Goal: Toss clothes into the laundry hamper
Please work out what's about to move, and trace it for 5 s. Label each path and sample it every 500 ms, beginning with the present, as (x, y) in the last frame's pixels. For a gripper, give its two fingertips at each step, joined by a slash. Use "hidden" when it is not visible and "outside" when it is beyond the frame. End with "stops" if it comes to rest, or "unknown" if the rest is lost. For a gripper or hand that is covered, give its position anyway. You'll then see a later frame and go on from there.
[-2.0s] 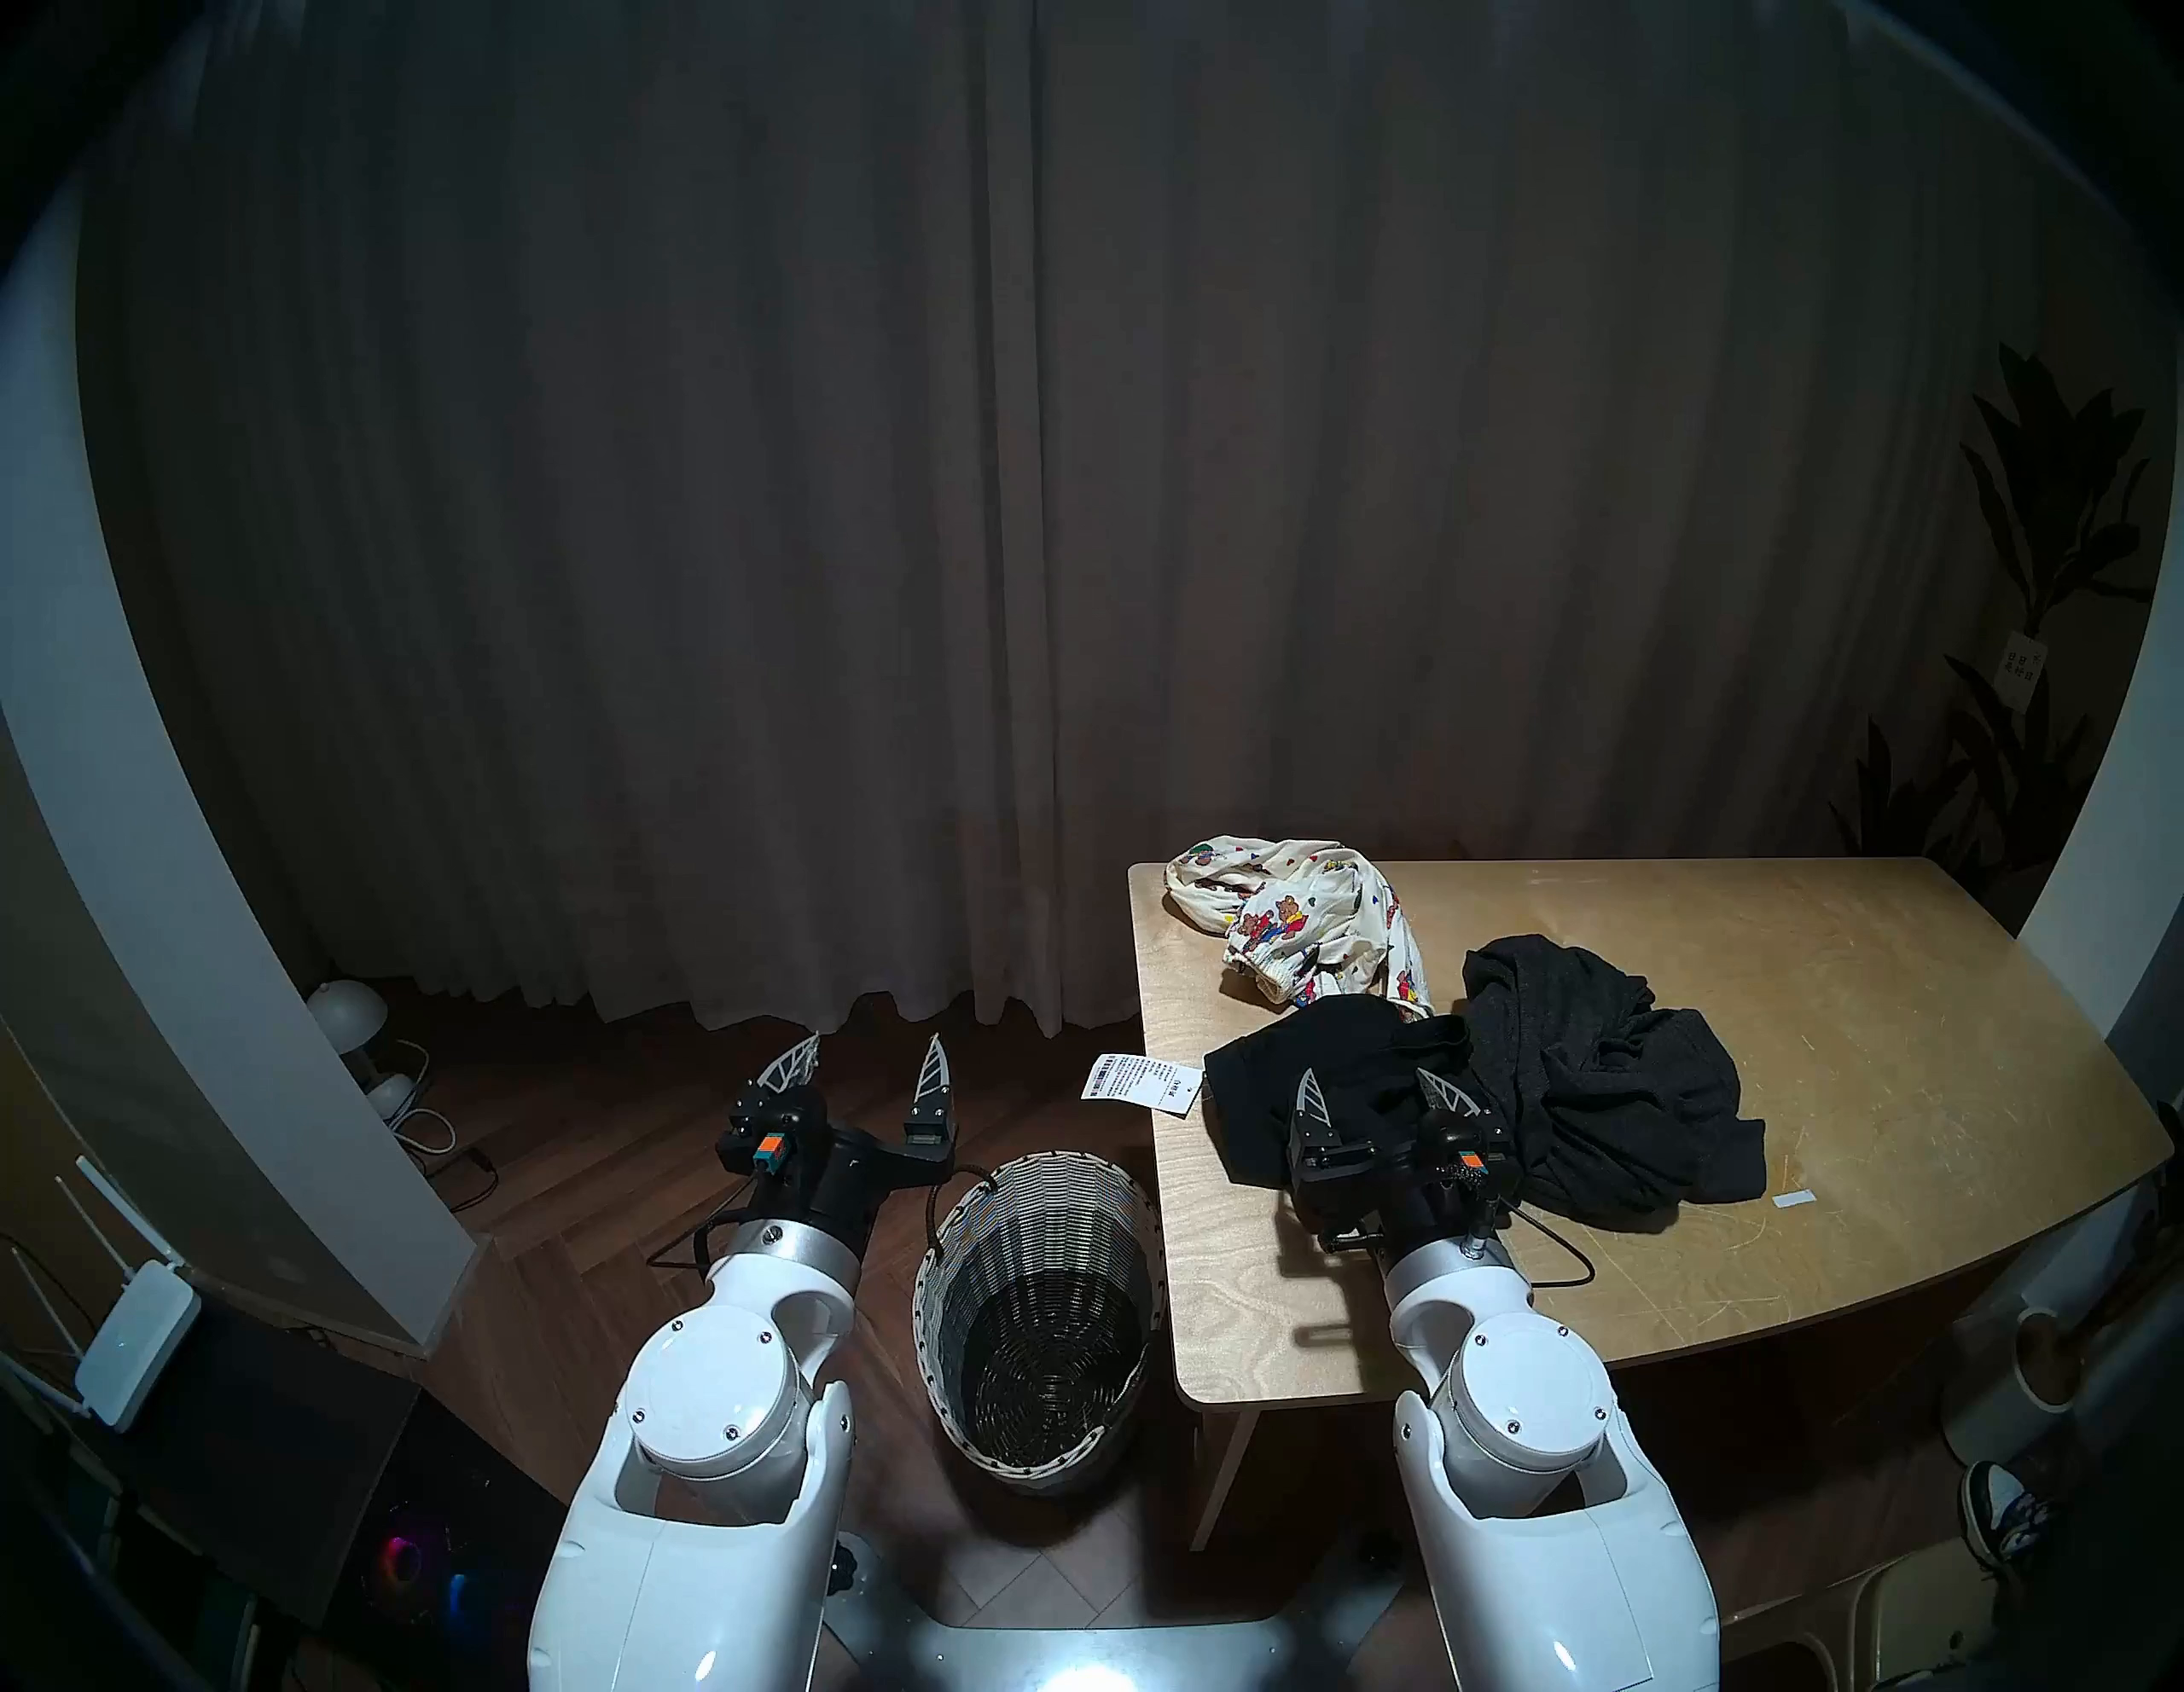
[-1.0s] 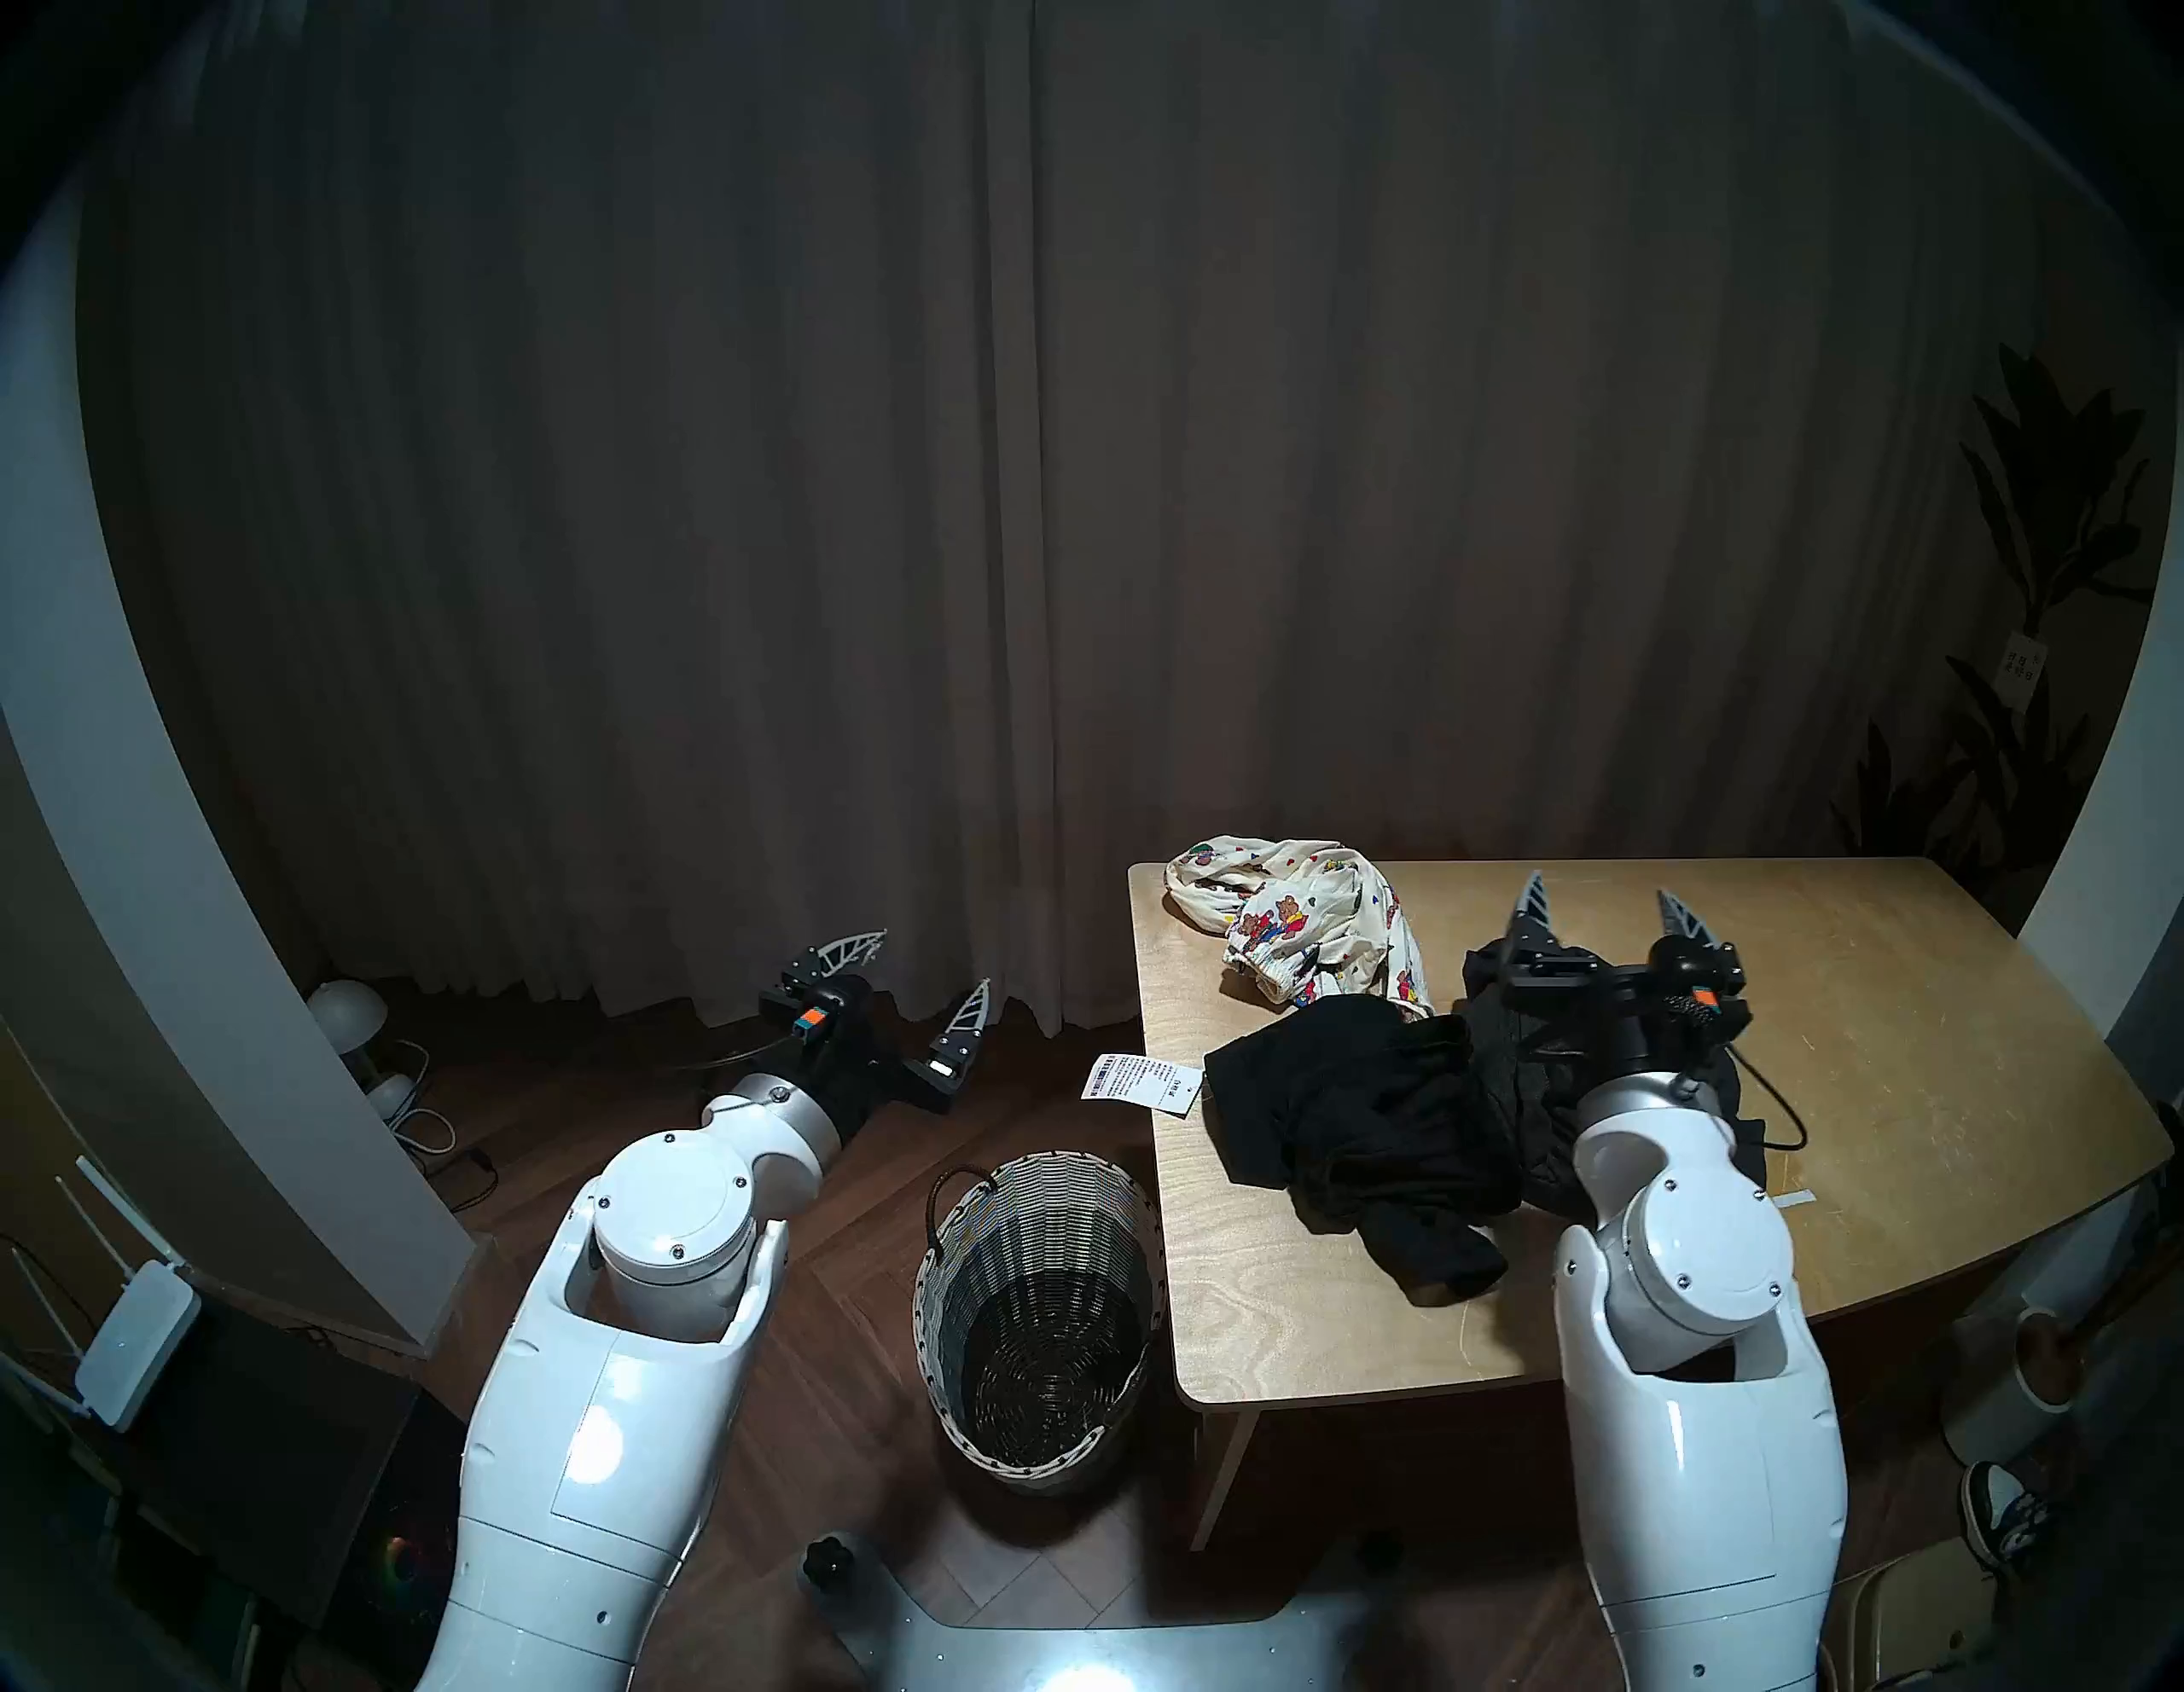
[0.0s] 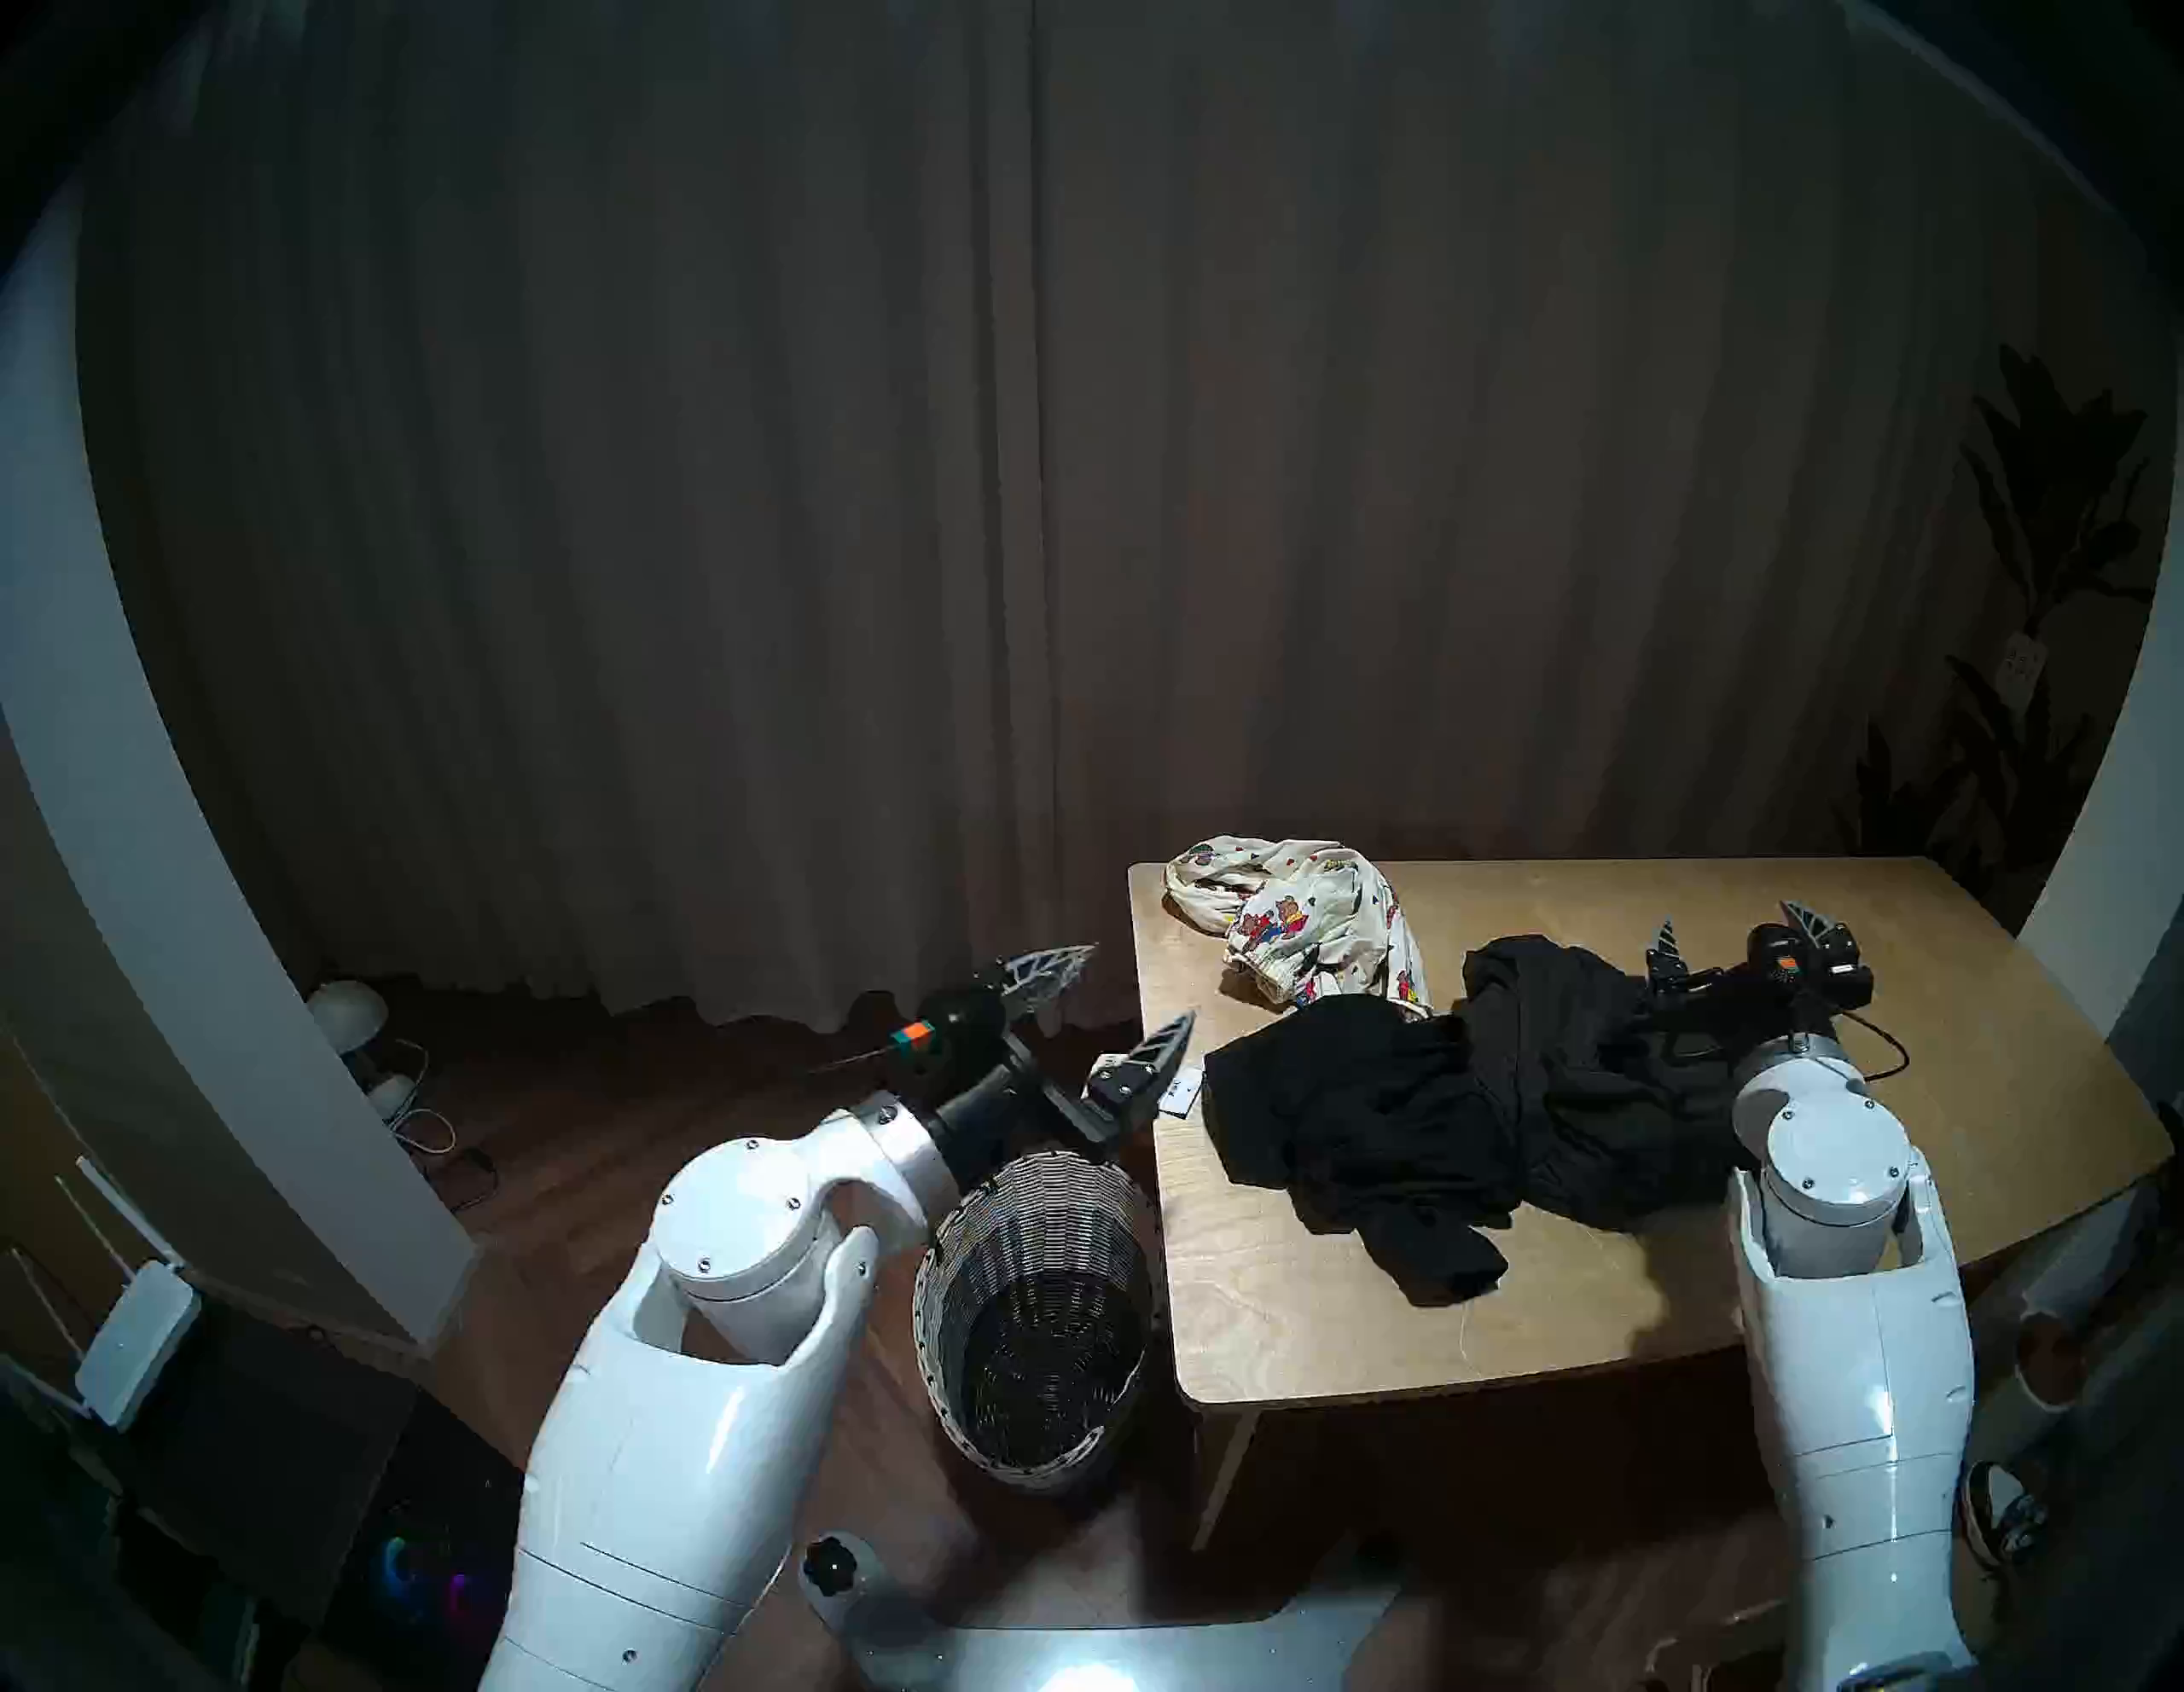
black garment with tag: (1358, 1126) (1362, 1125) (1365, 1123) (1368, 1122) (1323, 1068) (1132, 987) (934, 978) (887, 1043) (928, 1092) (954, 917) (1016, 959)
robot's left gripper: (1093, 954)/(1180, 1011) (1224, 1045)/(1307, 1113) (1321, 1079)/(1397, 1154) (1328, 1085)/(1397, 1157) (1311, 1018)/(1316, 1022) (1028, 828)/(1033, 829) (843, 791)/(848, 791) (871, 899)/(875, 900) (857, 890)/(862, 890) (867, 684)/(872, 684) (925, 693)/(930, 694)
robot's right gripper: (1774, 904)/(1666, 918) (1815, 885)/(1709, 890) (1821, 864)/(1715, 865) stops

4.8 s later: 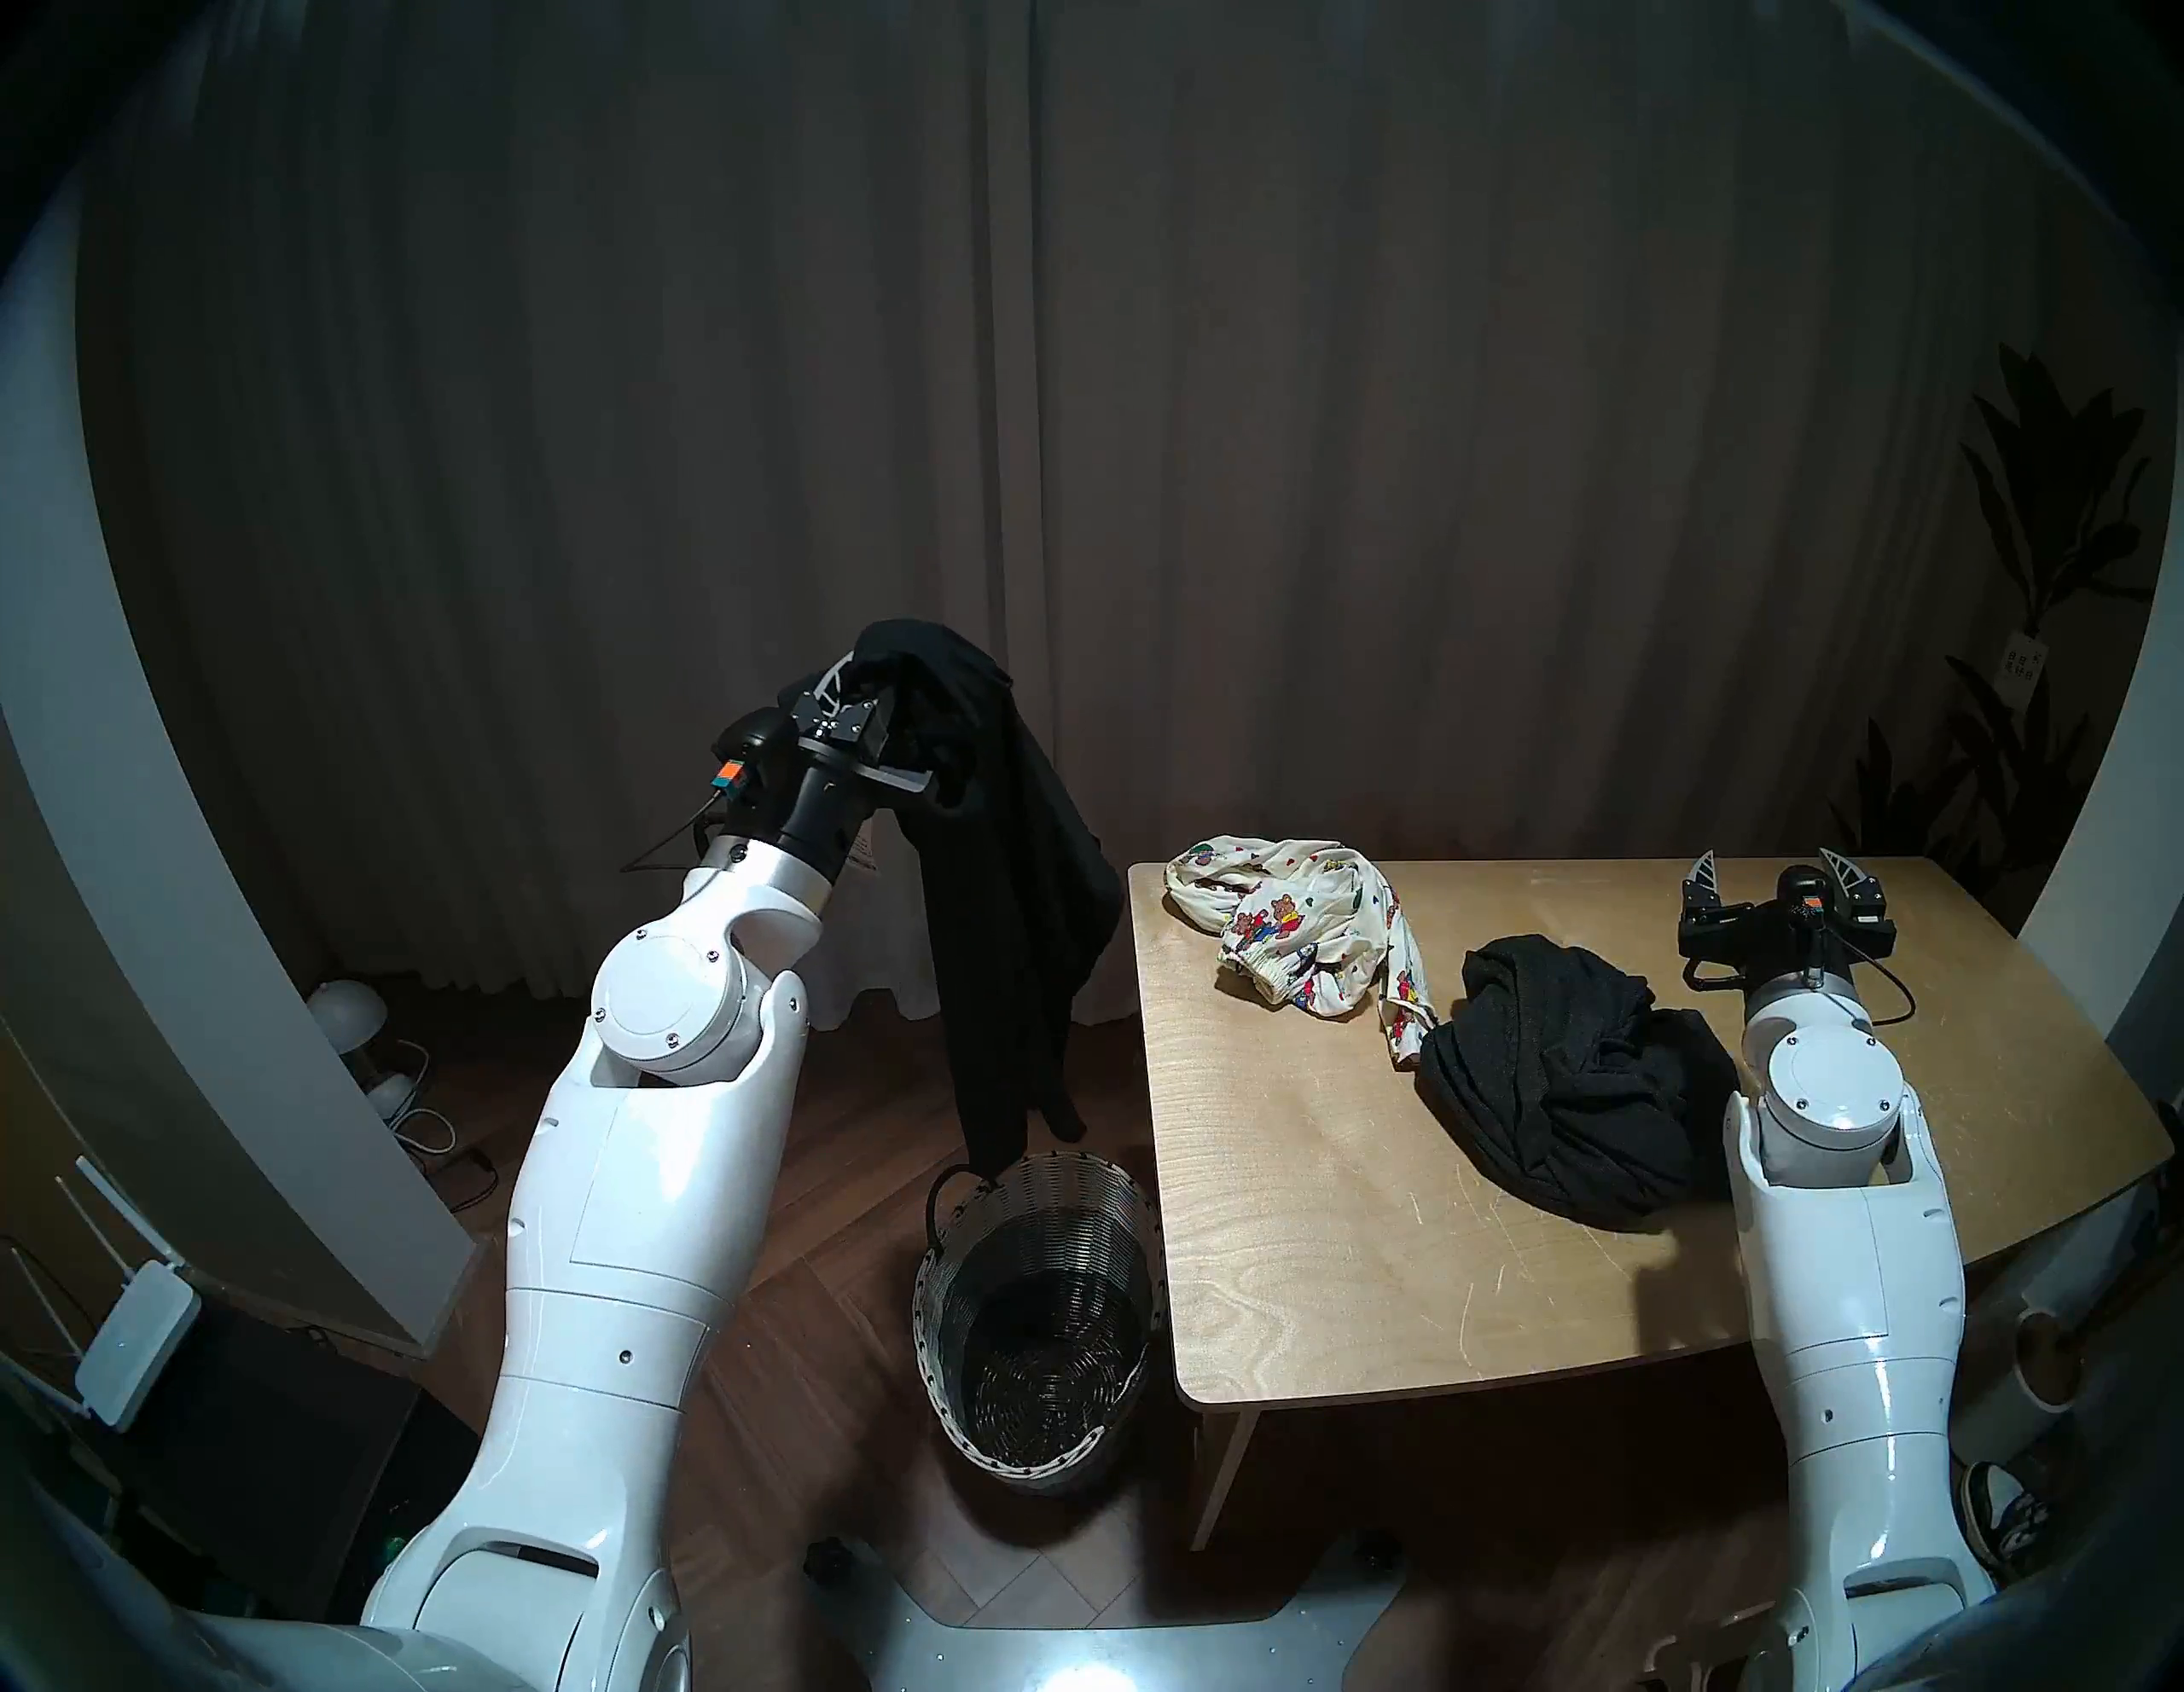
black garment with tag: (1003, 870) (1034, 1092) (1036, 1131) (1039, 1171) (1041, 1211) (1041, 1231) (1040, 1252) (1045, 1294) (1048, 1358) stops
robot's left gripper: (878, 645)/(884, 646) (999, 819)/(1004, 820) (987, 930)/(992, 931) (1001, 1014)/(1005, 1016) (1005, 1028)/(1009, 1029) (1015, 1049)/(1020, 1051) (1021, 1064)/(1026, 1066) (955, 1069)/(1024, 1095) (914, 996)/(972, 1004) (761, 944)/(854, 946) (729, 984)/(826, 985)
robot's right gripper: (1823, 852)/(1717, 853) (1823, 851)/(1717, 852) (1823, 851)/(1717, 852) (1823, 851)/(1717, 851) (1823, 851)/(1717, 851) (1823, 851)/(1717, 851) (1823, 850)/(1717, 851) (1823, 850)/(1717, 851) (1822, 851)/(1716, 851) (1630, 784)/(1526, 793) (1639, 940)/(1537, 944)

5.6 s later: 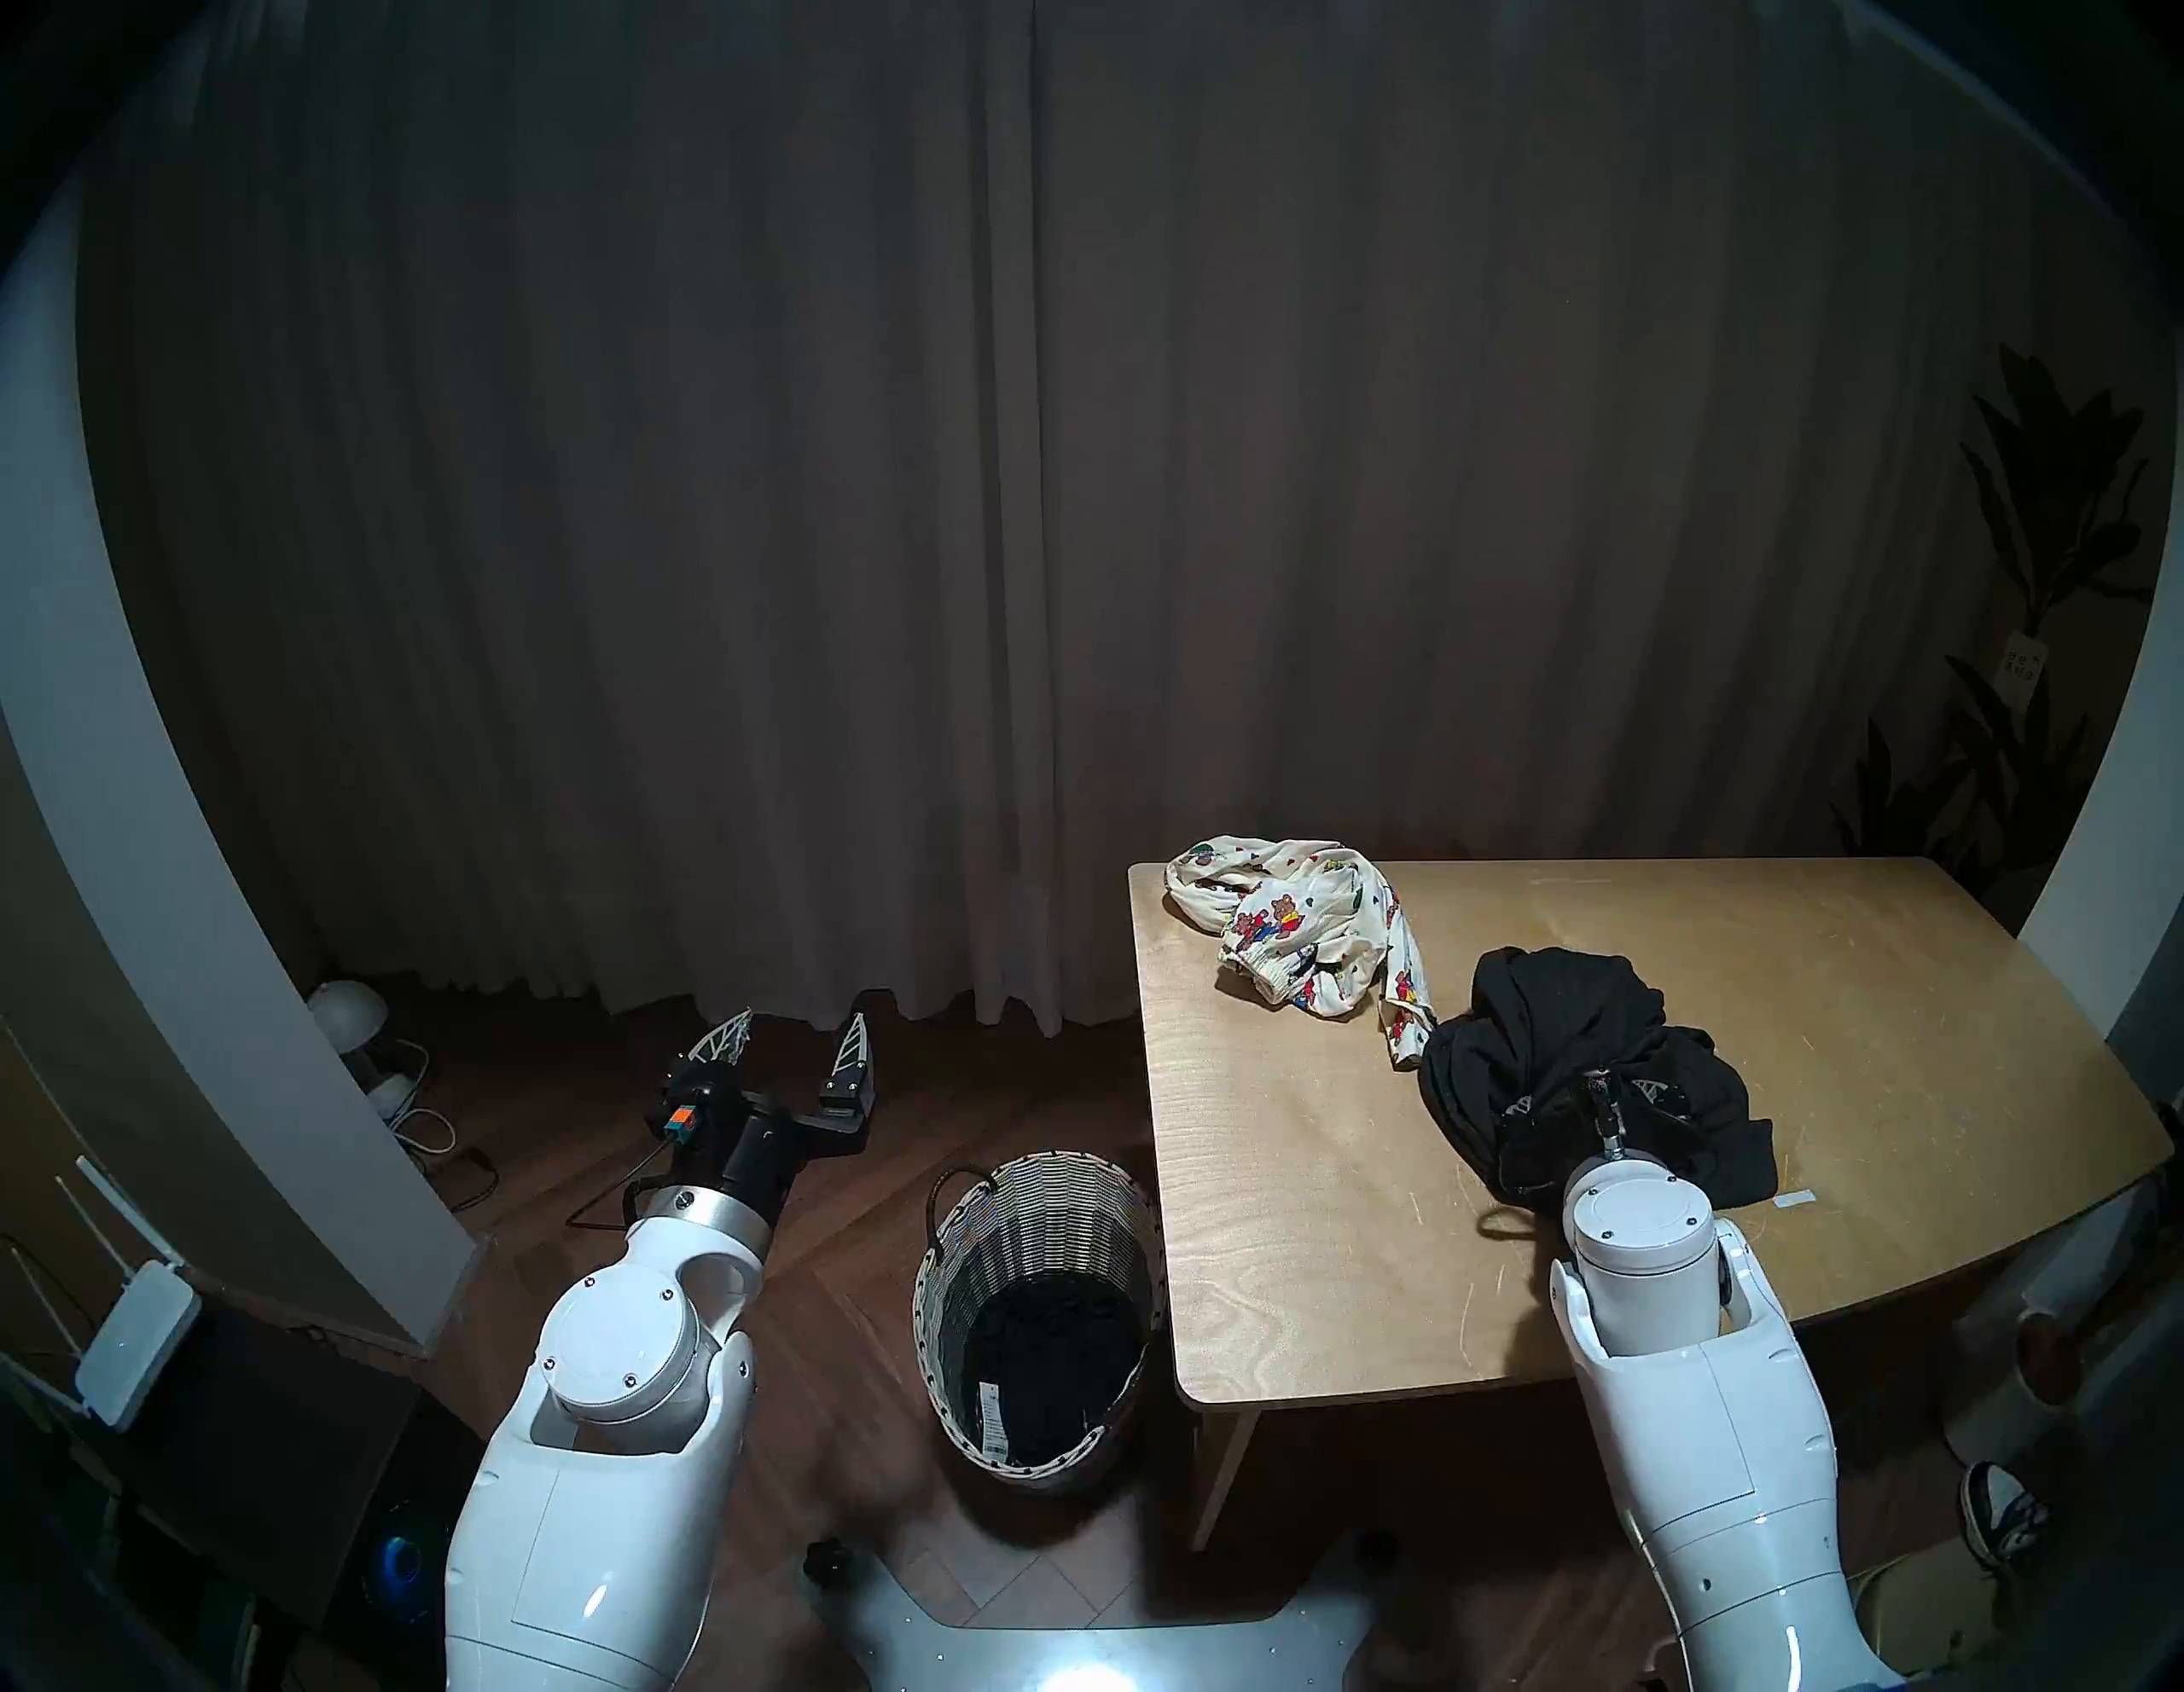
dark grey garment: (1587, 1088) (1607, 1078) (1553, 1013) (1465, 868) (1377, 722) (1282, 623) (1176, 593) (1070, 564) (1005, 559) (1001, 592) (997, 625)
robot's left gripper: (758, 1014)/(857, 1019) (756, 1039)/(856, 1041) (780, 1033)/(879, 1035) (762, 1045)/(861, 1046) (741, 1057)/(839, 1056) (720, 1068)/(818, 1066) (692, 1075)/(790, 1070) (663, 1091)/(761, 1084) (635, 1115)/(732, 1103) (609, 1123)/(706, 1105) (606, 1123)/(701, 1102)
robot's right gripper: (1623, 1087)/(1527, 1101) (1600, 1082)/(1587, 1082) (1608, 896)/(1595, 895) (1580, 686)/(1566, 685) (1458, 430)/(1441, 430) (1426, 131)/(1405, 127) outside outside (968, 44)/(946, 46) (921, 150)/(902, 153) (942, 287)/(928, 292)

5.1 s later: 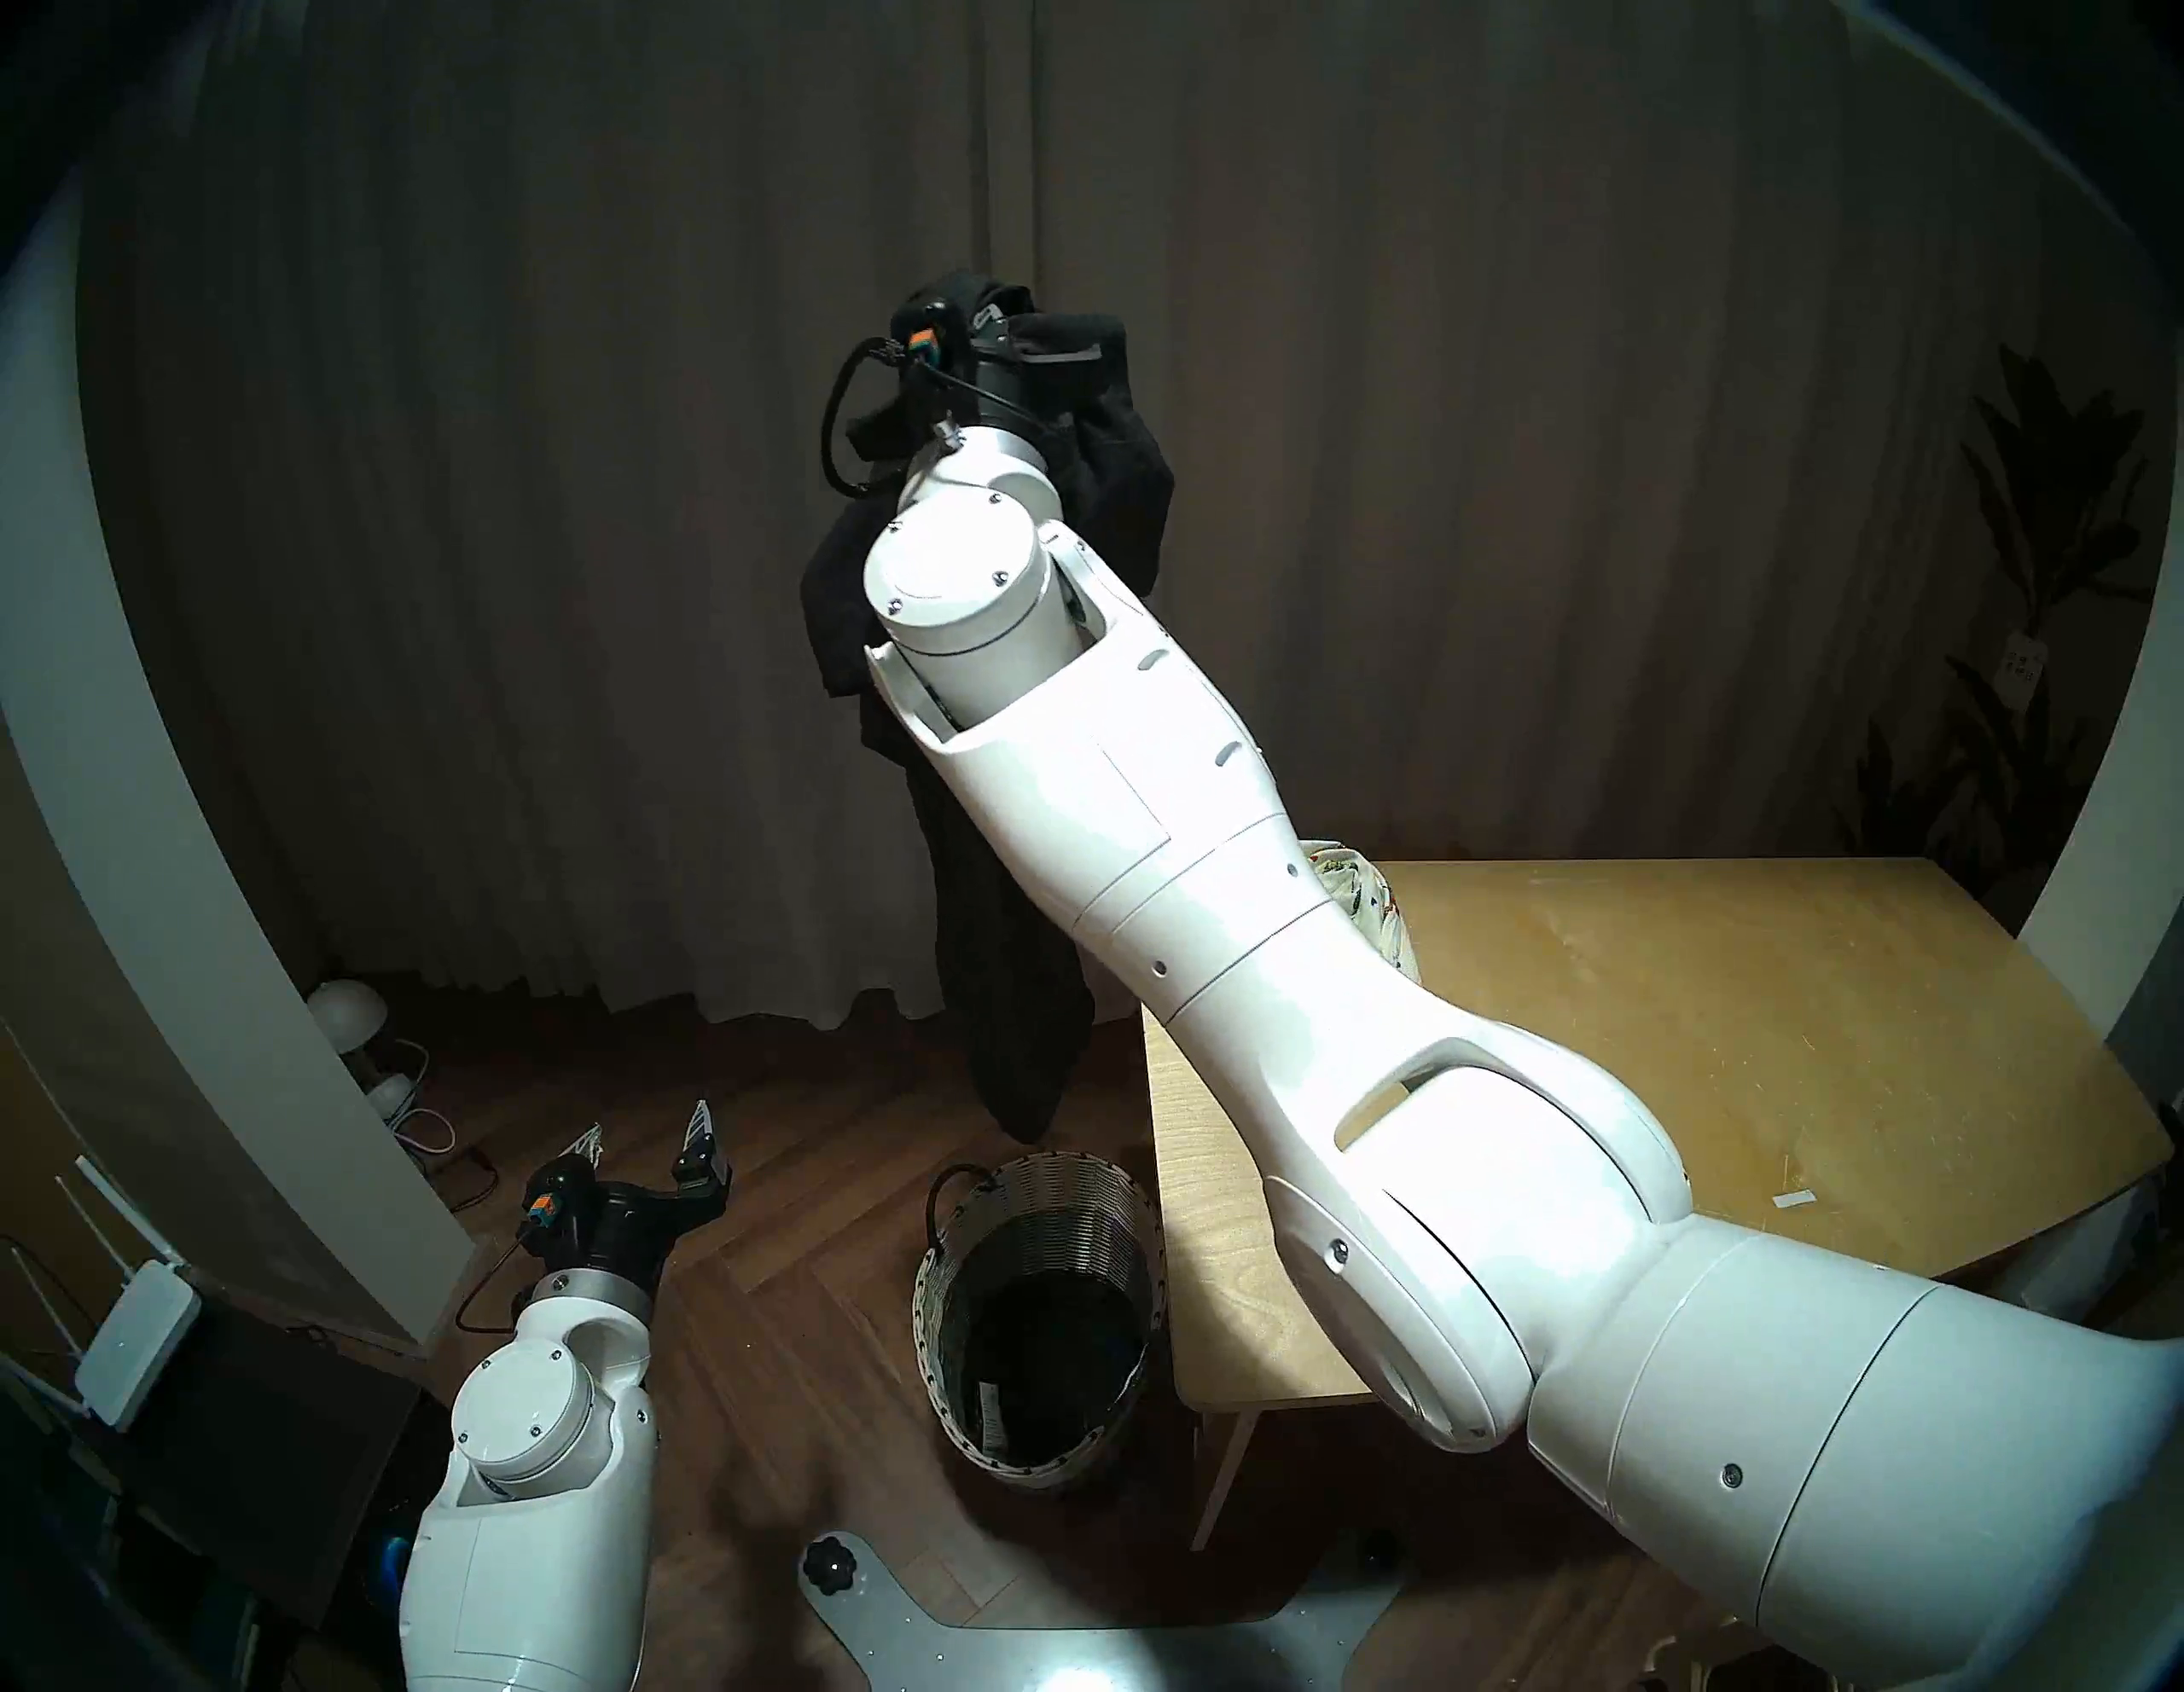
dark grey garment: (996, 631) (1070, 680) (1064, 767) (1009, 924) (999, 1068) (1045, 1095) (1031, 1092) (1030, 1126) (1020, 1141) (1004, 1232) (1048, 1354)
robot's left gripper: (606, 1129)/(700, 1107) (614, 1138)/(707, 1116) (629, 1149)/(723, 1128) (620, 1194)/(713, 1171) (584, 1239)/(679, 1212) (561, 1262)/(657, 1234) (561, 1242)/(656, 1216) (561, 1222)/(656, 1198) (549, 1222)/(644, 1197) stops
robot's right gripper: (971, 286)/(956, 291) (1102, 365)/(1087, 368) (1042, 459)/(1027, 463) (1004, 654)/(988, 660) (939, 871)/(928, 879) (1031, 921)/(1021, 928) (983, 887)/(974, 894) (1005, 953)/(996, 961) (972, 957)/(964, 965) (1098, 930)/(1031, 986) (1151, 887)/(1076, 944)

